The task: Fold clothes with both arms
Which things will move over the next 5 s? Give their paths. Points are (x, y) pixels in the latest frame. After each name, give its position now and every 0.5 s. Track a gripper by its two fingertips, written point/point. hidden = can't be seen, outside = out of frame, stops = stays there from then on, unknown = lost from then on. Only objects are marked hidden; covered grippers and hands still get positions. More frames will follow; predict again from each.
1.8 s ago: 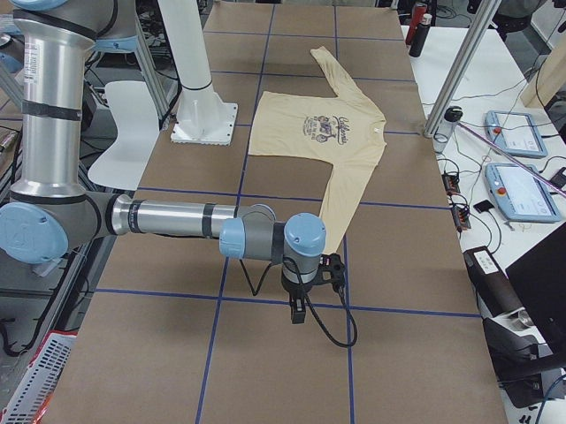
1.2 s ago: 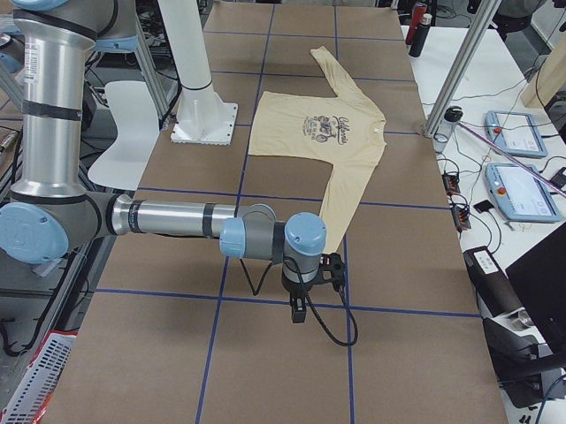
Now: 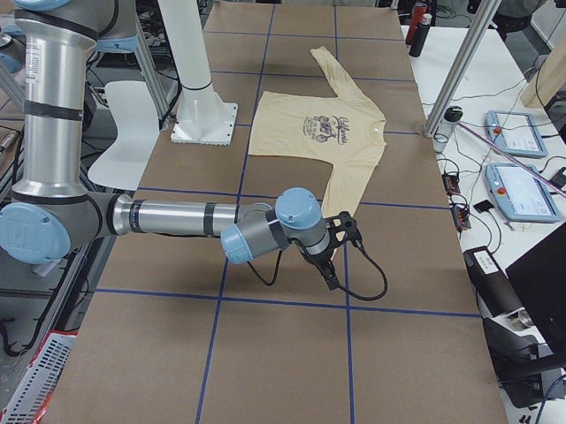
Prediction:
robot's right gripper: (321, 256)/(333, 285) (321, 239)/(328, 266) (318, 247)/(323, 271) (318, 250)/(323, 272) (325, 249)/(330, 268) (326, 251)/(329, 267) (324, 254)/(327, 268) (326, 256)/(327, 258) (337, 230)/(337, 231) (357, 168)/(357, 168) (357, 121)/(357, 122)

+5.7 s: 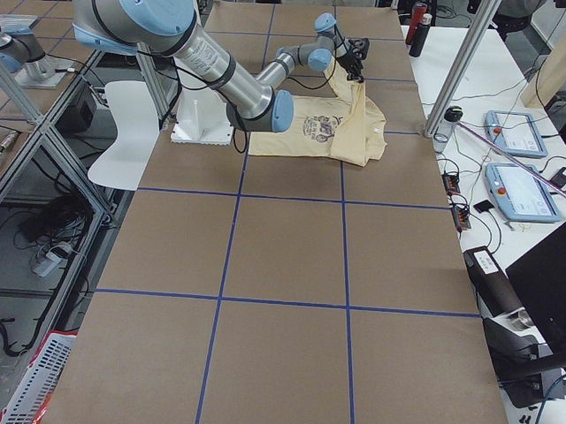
robot's left gripper: outside outside outside outside outside (334, 8)/(330, 16) (332, 24)/(329, 33) (332, 39)/(330, 45) (329, 44)/(326, 50) (326, 45)/(323, 50) (324, 47)/(322, 51)
robot's right gripper: (362, 83)/(362, 83) (354, 81)/(354, 81) (352, 78)/(350, 86) (357, 70)/(354, 83) (360, 90)/(360, 104) (352, 124)/(358, 141) (337, 154)/(345, 174) (334, 162)/(342, 182) stops

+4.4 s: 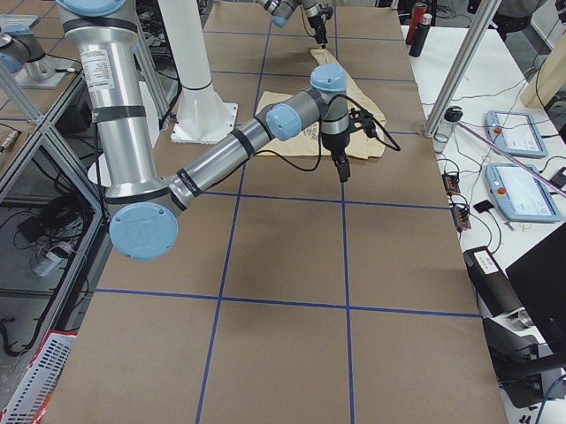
robot's left gripper: (326, 45)/(324, 50) (324, 47)/(322, 51) (323, 48)/(321, 52) (322, 50)/(321, 51) (321, 50)/(321, 50) (329, 46)/(329, 46) (344, 49)/(344, 50) (351, 70)/(351, 71) (364, 90)/(364, 90) (361, 112)/(361, 112) (356, 129)/(356, 129)

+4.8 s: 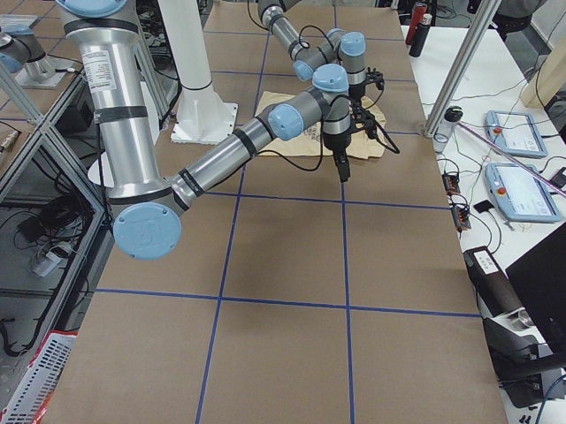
robot's left gripper: (357, 123)/(357, 123) (354, 131)/(356, 135) (351, 121)/(354, 132) (335, 96)/(333, 106) (320, 72)/(315, 81) (307, 67)/(302, 74) (285, 80)/(281, 86) (271, 89)/(269, 94) (268, 91)/(265, 96) stops
robot's right gripper: (337, 160)/(344, 180) (337, 160)/(343, 181) (337, 154)/(342, 175) (331, 132)/(332, 153) (306, 119)/(303, 138) (279, 128)/(276, 145) (272, 130)/(269, 147) stops

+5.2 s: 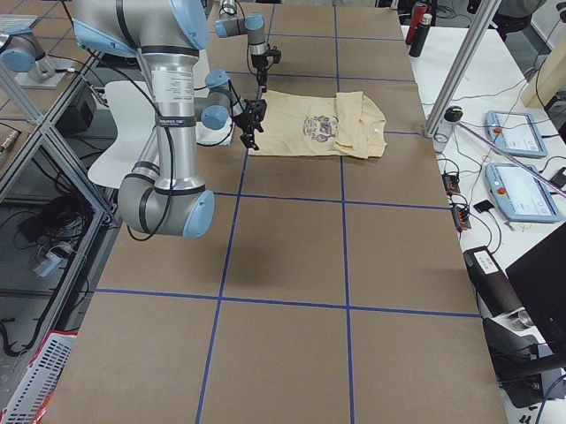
pale yellow long-sleeve shirt: (317, 125) (317, 125) (317, 125) (317, 125) (317, 125) (317, 125) (313, 124) (304, 123) (295, 122) (295, 121) (302, 120)
robot's left gripper: (265, 93)/(265, 94) (265, 92)/(265, 92) (265, 91)/(265, 92) (265, 91)/(265, 91) (265, 91)/(265, 92) (265, 91)/(265, 91) (261, 82)/(261, 82) (252, 62)/(252, 62) (245, 55)/(244, 55) (260, 64)/(260, 64) (291, 71)/(291, 71)
robot's right gripper: (264, 133)/(260, 149) (254, 145)/(250, 160) (252, 148)/(250, 157) (253, 149)/(251, 157) (254, 150)/(252, 156) (254, 152)/(254, 153) (262, 140)/(262, 140) (255, 114)/(255, 115) (232, 105)/(232, 105) (258, 112)/(258, 112) (298, 121)/(298, 121)

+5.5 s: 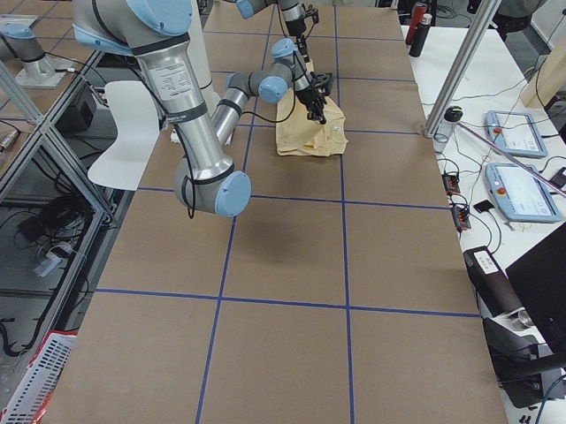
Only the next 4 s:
robot's left gripper: (307, 63)/(307, 63) (318, 73)/(318, 73) (326, 85)/(326, 85) (327, 86)/(327, 88) (327, 75)/(326, 84) (309, 80)/(306, 88) (289, 94)/(287, 100) (285, 99)/(284, 103) (285, 101)/(285, 102)
robot's right gripper: (323, 124)/(323, 124) (335, 122)/(335, 122) (344, 134)/(344, 134) (345, 138)/(345, 139) (348, 127)/(346, 140) (343, 125)/(342, 142) stops

